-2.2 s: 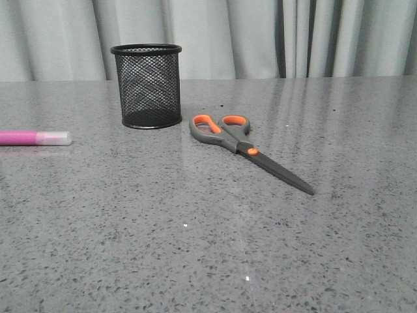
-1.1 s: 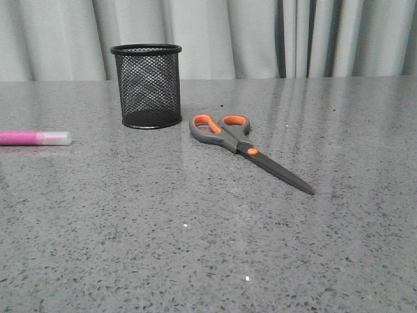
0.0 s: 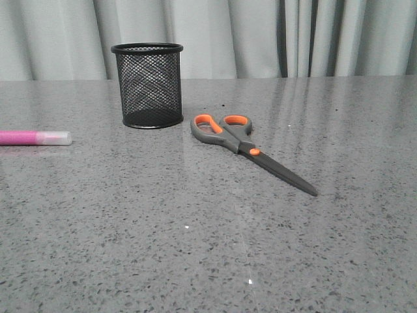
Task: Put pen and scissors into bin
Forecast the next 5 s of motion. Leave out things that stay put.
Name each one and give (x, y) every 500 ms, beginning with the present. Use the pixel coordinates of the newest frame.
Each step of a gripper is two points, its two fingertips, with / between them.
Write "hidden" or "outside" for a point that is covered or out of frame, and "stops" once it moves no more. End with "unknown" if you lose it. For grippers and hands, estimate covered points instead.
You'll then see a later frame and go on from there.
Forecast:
pink pen with clear cap: (21, 138) (21, 138) (21, 138) (21, 138) (21, 138) (21, 138) (21, 138) hidden (173, 7) (173, 18) (156, 64)
robot's left gripper: outside outside outside outside (14, 95)/(5, 112) (20, 124)/(8, 140) (17, 133)/(14, 137) outside outside (176, 7)/(179, 7) (149, 5)/(159, 2)

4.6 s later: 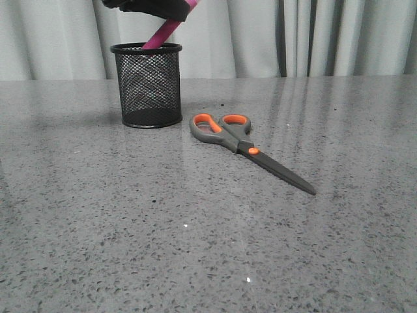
pink pen with clear cap: (173, 22) (152, 74) stops
grey and orange scissors: (245, 147) (245, 147) (245, 147) (245, 147) (245, 147) (245, 147) (245, 147) (245, 147) (247, 114) (228, 0) (166, 1)
robot's left gripper: (176, 10)/(179, 10) outside outside stops
robot's right gripper: outside outside outside outside/(369, 1) (279, 9)/(313, 9) (239, 95)/(270, 89) (220, 130)/(250, 121) (222, 143)/(250, 132) (231, 121)/(244, 117) outside outside

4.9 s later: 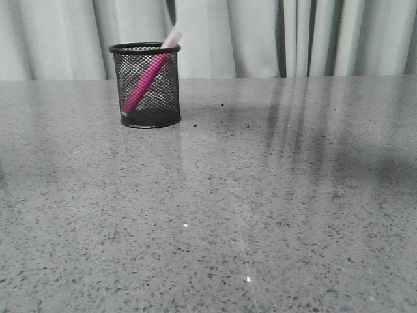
grey and orange scissors: (170, 0) (148, 4) (146, 33) (146, 40) (144, 44) (140, 52) (136, 59) stops
robot's right gripper: outside outside (133, 14)/(149, 13) (132, 22)/(152, 21) (133, 30)/(153, 28) (129, 31)/(156, 29) outside outside stops

